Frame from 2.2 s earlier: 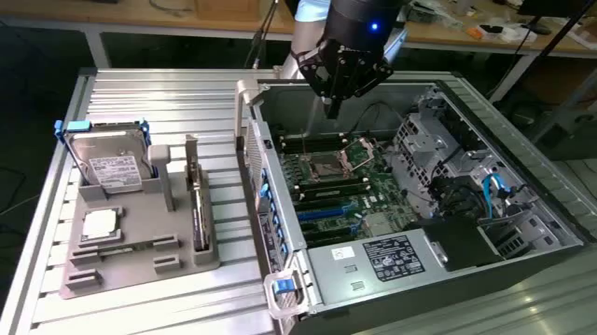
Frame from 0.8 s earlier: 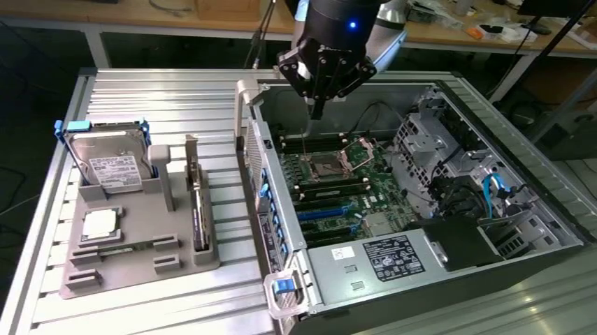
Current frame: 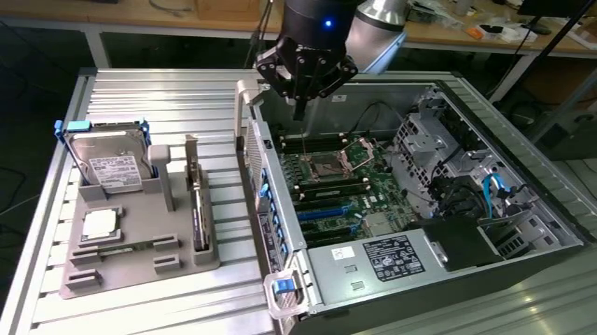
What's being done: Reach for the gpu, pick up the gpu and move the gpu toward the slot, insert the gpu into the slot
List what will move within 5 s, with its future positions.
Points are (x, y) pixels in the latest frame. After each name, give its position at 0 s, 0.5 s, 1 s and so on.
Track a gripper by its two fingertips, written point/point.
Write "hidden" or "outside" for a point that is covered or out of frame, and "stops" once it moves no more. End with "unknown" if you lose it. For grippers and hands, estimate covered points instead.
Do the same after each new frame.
gripper: (299, 113)/(299, 113) (281, 114)/(281, 114) (269, 115)/(268, 115) (253, 116)/(253, 116) (237, 117)/(236, 117) (221, 117)/(221, 117) (200, 119)/(199, 119) (183, 120)/(182, 120) (174, 120)/(173, 120) stops

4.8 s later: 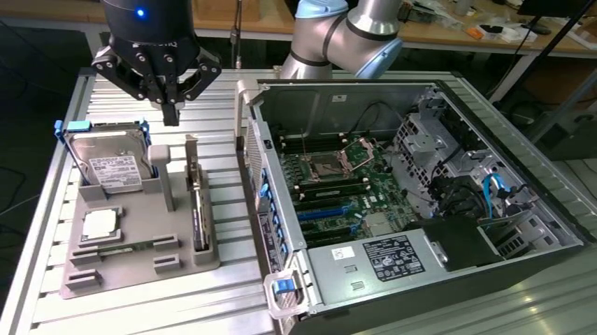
gripper: (174, 120)/(173, 120) (174, 121)/(173, 121) (181, 121)/(165, 121) (188, 121)/(157, 121) (188, 123)/(155, 124) (189, 133)/(156, 135) (190, 140)/(157, 142) (194, 145)/(162, 147) (200, 150)/(169, 152) (202, 156)/(171, 158) (203, 162)/(173, 165)

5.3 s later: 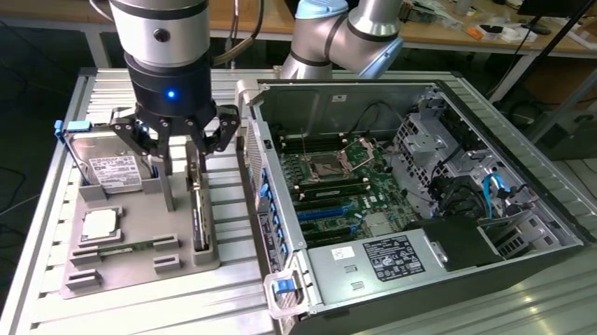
gripper: (203, 166)/(173, 168) (204, 170)/(174, 173) (205, 174)/(176, 178) (206, 180)/(178, 184) (207, 185)/(179, 189) (209, 189)/(181, 193) (210, 193)/(183, 197) (211, 197)/(184, 201) (212, 201)/(185, 205) stops

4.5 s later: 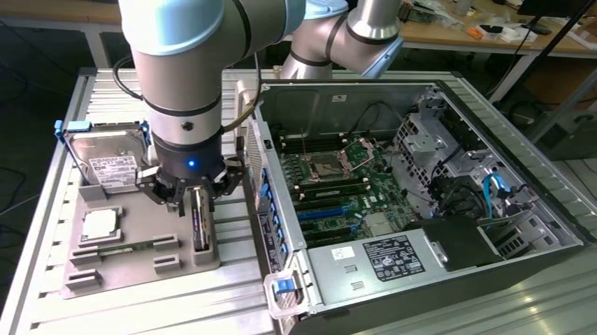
graphics card: (197, 198) (197, 198) (197, 198) (196, 196) (196, 195) (196, 194) (195, 188) (195, 182) (194, 176) (193, 169) (193, 162)
gripper: (212, 205)/(186, 209) (212, 205)/(186, 209) (210, 205)/(189, 209) (205, 206)/(194, 208) (205, 206)/(194, 208) (205, 201)/(193, 203) (204, 193)/(192, 195) (204, 186)/(191, 188) (203, 179)/(190, 181) (203, 172)/(190, 174) (203, 164)/(189, 166)

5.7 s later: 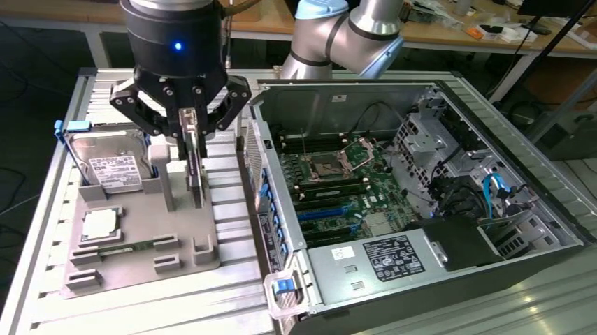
graphics card: (192, 152) (196, 145) (199, 139) (202, 133) (208, 127) (223, 127) (238, 127) (253, 127) (267, 127) (275, 126) (284, 126)
gripper: (202, 150)/(186, 152) (201, 139)/(185, 141) (199, 128)/(183, 130) (202, 123)/(185, 125) (213, 123)/(197, 124) (226, 122)/(211, 123) (242, 121)/(226, 123) (256, 120)/(241, 122) (271, 120)/(256, 121) (282, 119)/(267, 121) (291, 119)/(277, 120)

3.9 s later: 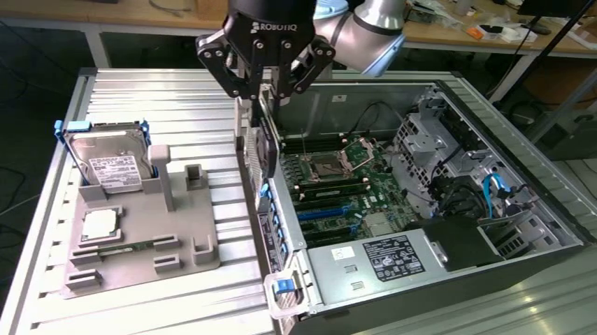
graphics card: (265, 127) (274, 126) (282, 126) (291, 126) (299, 126) (306, 125) (312, 125) stops
gripper: (268, 120)/(254, 121) (280, 119)/(265, 121) (289, 119)/(275, 120) (298, 118)/(284, 120) (306, 118)/(292, 119) (316, 118)/(303, 119) (322, 118)/(309, 119) (324, 118)/(310, 119) (324, 117)/(312, 119) stops

